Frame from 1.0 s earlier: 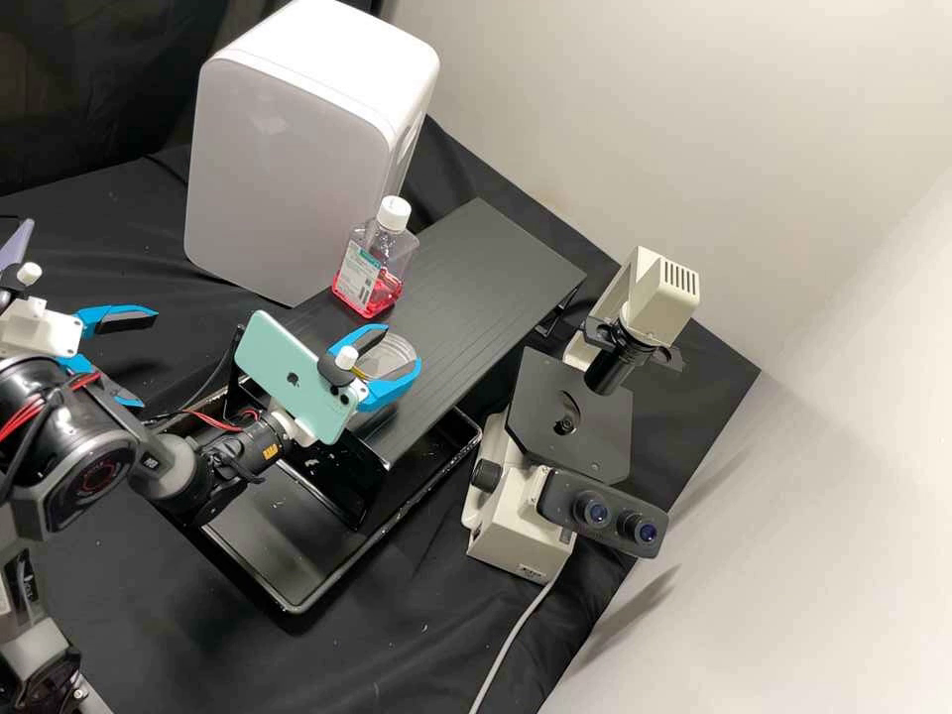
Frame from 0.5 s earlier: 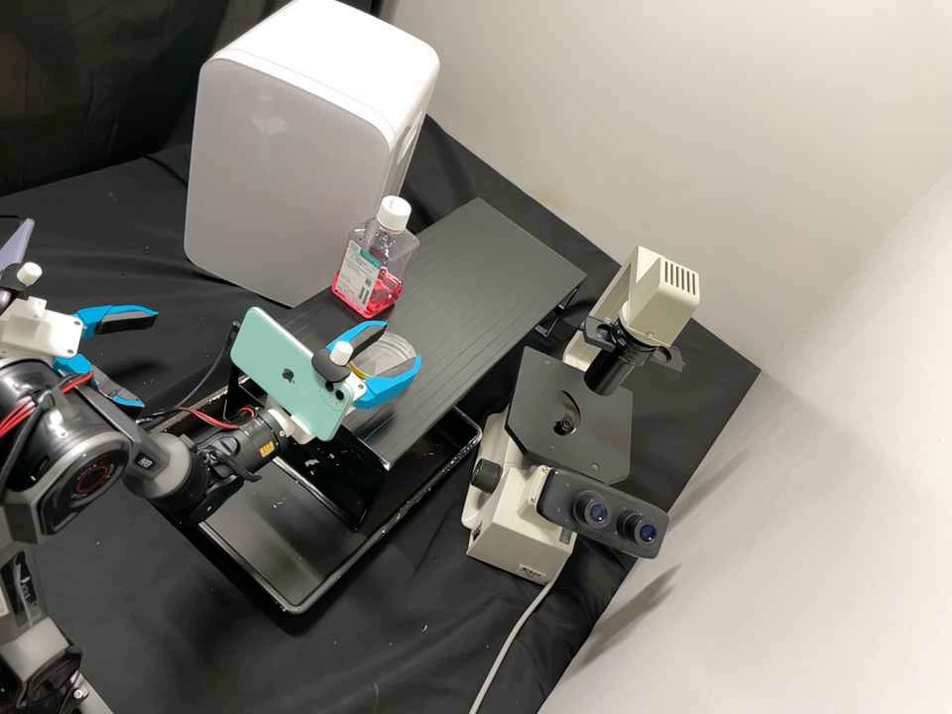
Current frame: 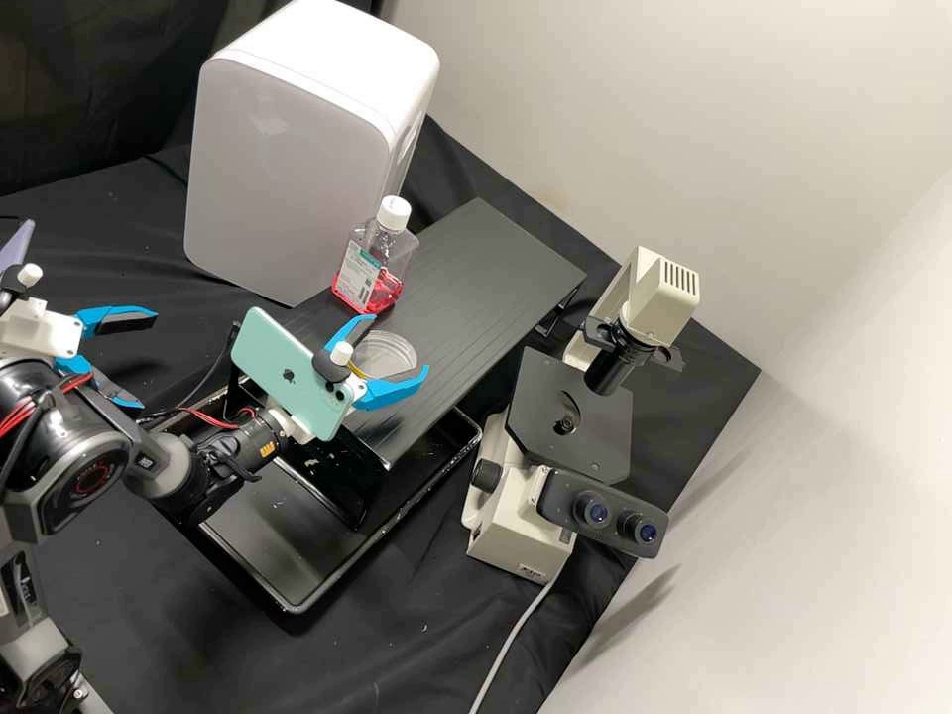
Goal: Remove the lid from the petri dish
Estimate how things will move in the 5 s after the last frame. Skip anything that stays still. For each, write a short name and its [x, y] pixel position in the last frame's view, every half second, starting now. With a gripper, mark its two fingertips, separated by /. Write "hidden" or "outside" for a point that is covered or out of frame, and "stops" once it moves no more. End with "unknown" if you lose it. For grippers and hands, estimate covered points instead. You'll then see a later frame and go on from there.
robot's right gripper: [432, 390]/[349, 312] [424, 384]/[339, 309] [419, 392]/[336, 320] [424, 388]/[340, 316] [418, 379]/[358, 327] [418, 379]/[358, 327] [421, 378]/[361, 324] [405, 388]/[343, 333] [400, 410]/[341, 350] [389, 407]/[330, 348] [390, 420]/[308, 339]

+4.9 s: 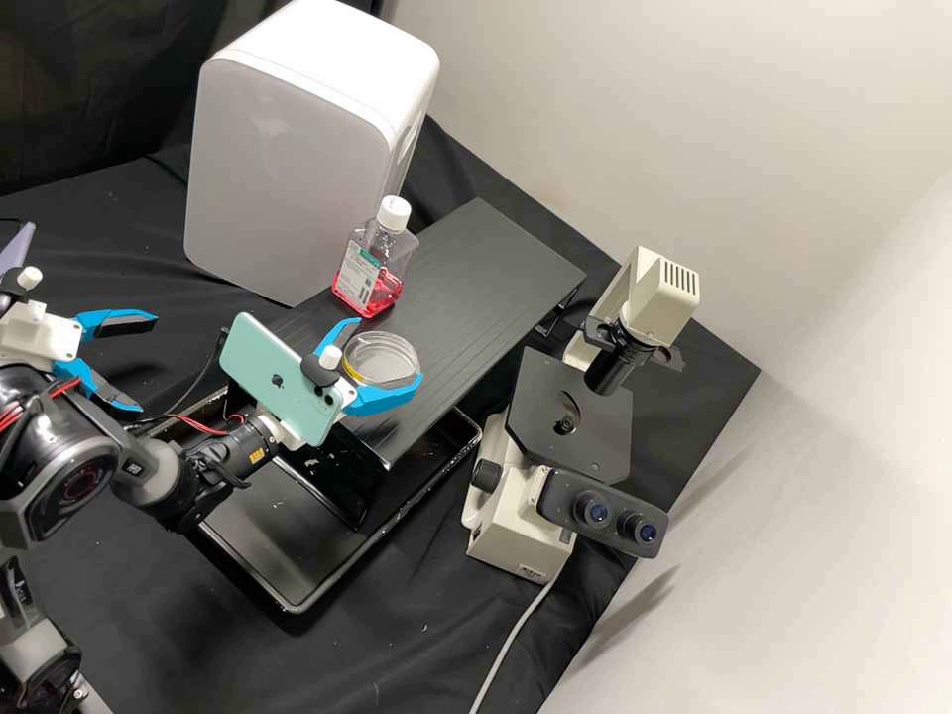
clear petri dish lid: [381, 360] [373, 370] [366, 381] [361, 378] stops
robot's right gripper: [415, 381]/[354, 326] [395, 405]/[334, 346] [398, 412]/[339, 351] [390, 416]/[310, 337] [390, 420]/[308, 339] [393, 417]/[310, 337] [386, 403]/[326, 345] [388, 406]/[329, 347] [390, 406]/[331, 346] [363, 354]/[294, 296] [356, 354]/[289, 300]

